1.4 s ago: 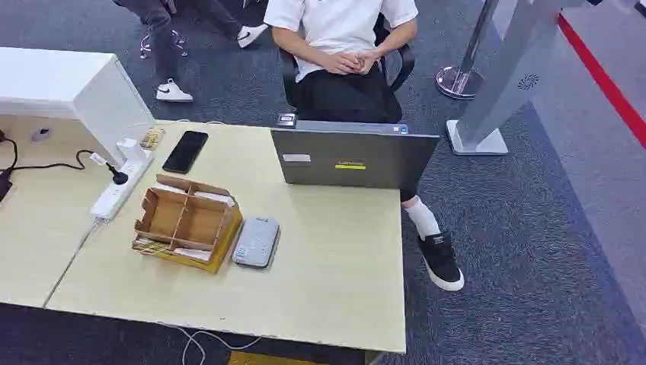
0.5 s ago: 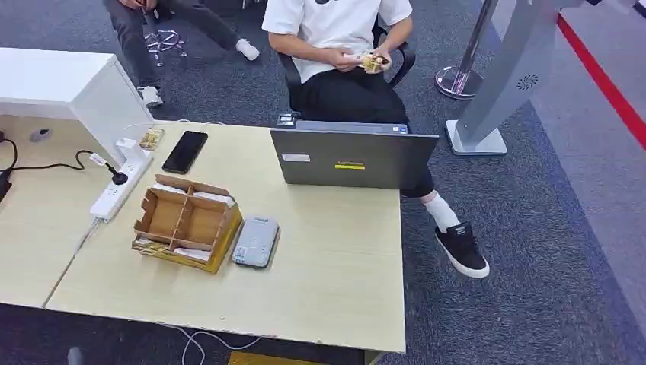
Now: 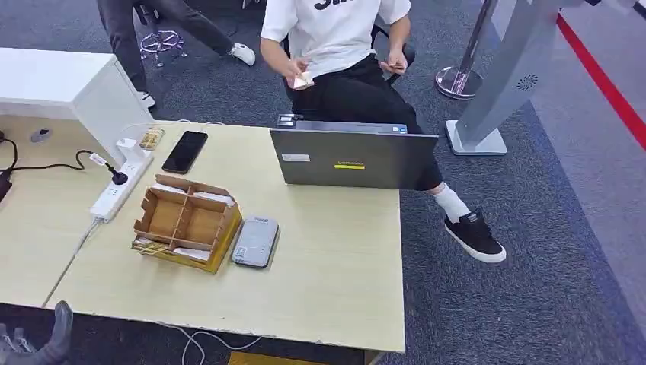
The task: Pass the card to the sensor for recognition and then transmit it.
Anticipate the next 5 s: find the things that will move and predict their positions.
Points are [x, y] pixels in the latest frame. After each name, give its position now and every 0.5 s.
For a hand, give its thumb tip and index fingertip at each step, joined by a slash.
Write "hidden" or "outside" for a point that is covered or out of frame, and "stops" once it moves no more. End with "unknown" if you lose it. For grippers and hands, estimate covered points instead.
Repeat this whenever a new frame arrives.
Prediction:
yellow printed card: [303, 80] [255, 124] [207, 168] [170, 202] [182, 200] [217, 210] hidden hidden [262, 234] hidden hidden
five-fingered robot hand: [63, 303]/[19, 330] [98, 273]/[61, 268] [133, 243]/[102, 207] [163, 216]/[142, 165] [176, 205]/[175, 195] [209, 213]/[212, 205] [235, 221]/[240, 214] [252, 228]/[257, 221] [256, 234]/[262, 227] [235, 204]/[241, 197] [207, 176]/[213, 168]
human hand on the left: [306, 66]/[303, 79] [264, 108]/[256, 118] [221, 151]/[209, 156] [190, 184]/[173, 188] [213, 166]/[194, 174] [283, 81]/[279, 87] [288, 27]/[282, 39] [275, 29]/[265, 40] [275, 29]/[266, 41] [256, 39]/[243, 47] [228, 105]/[212, 109]
human hand on the right: [391, 64]/[383, 67] [400, 76]/[397, 80] [410, 89]/[412, 93] [418, 100]/[424, 104] [413, 97]/[416, 100] [390, 82]/[378, 83] [290, 27]/[287, 33] [271, 30]/[265, 38] [268, 29]/[266, 37] [325, 59]/[322, 67] [380, 84]/[372, 90]

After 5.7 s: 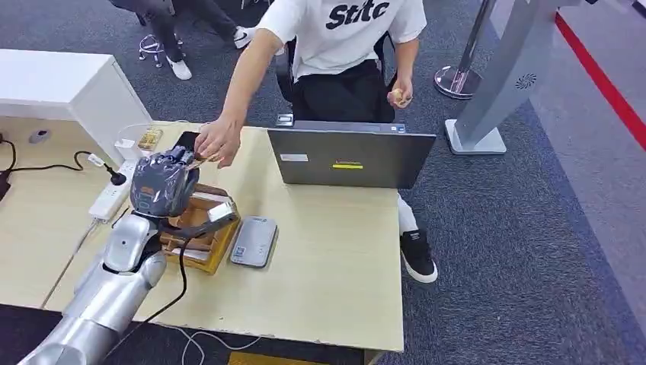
yellow printed card: [199, 161] [227, 158] [256, 155] [261, 154] stops
yellow printed card: hidden hidden hidden hidden [150, 246] [150, 246] [150, 246] [150, 246] [149, 235] [146, 208] [142, 181]
divided cardboard box: [187, 224] [187, 224] [187, 224] [187, 224] [187, 224] [187, 224] [187, 224] [187, 224] [185, 226] [181, 230] [177, 234]
five-fingered robot hand: [193, 167]/[192, 156] [188, 210]/[193, 183] [183, 252]/[194, 209] [172, 263]/[184, 216] [161, 266]/[172, 217] [159, 264]/[168, 216] [158, 265]/[166, 217] [155, 259]/[161, 227] [150, 238]/[153, 229] [144, 209]/[146, 199] [138, 180]/[140, 168]
human hand on the left: [205, 155]/[197, 154] [243, 124]/[236, 127] [281, 92]/[275, 100] [289, 72]/[281, 82] [289, 56]/[279, 67] [289, 52]/[279, 64] [289, 52]/[279, 65] [289, 52]/[279, 65] [271, 68]/[260, 77] [227, 108]/[213, 109] [182, 148]/[166, 141]
human hand on the right: [401, 97]/[392, 101] [387, 85]/[380, 90] [372, 73]/[369, 80] [365, 65]/[361, 72] [359, 57]/[355, 64] [356, 58]/[353, 66] [355, 62]/[352, 69] [351, 60]/[349, 68] [351, 61]/[350, 69] [366, 77]/[367, 84] [382, 92]/[384, 98]

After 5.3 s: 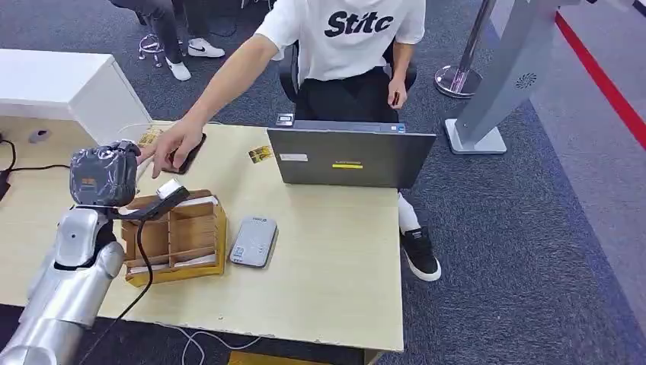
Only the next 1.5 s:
yellow printed card: [140, 165] [183, 161] [225, 157] [250, 154]
five-fingered robot hand: [134, 163]/[136, 150] [131, 177]/[95, 155] [128, 190]/[53, 159] [126, 199]/[28, 161]
human hand on the left: [155, 172]/[138, 160] [192, 160]/[179, 155] [229, 148]/[221, 149] [251, 141]/[245, 146]
human hand on the right: [392, 101]/[395, 107] [385, 95]/[386, 102] [378, 90]/[378, 97] [373, 87]/[373, 94]

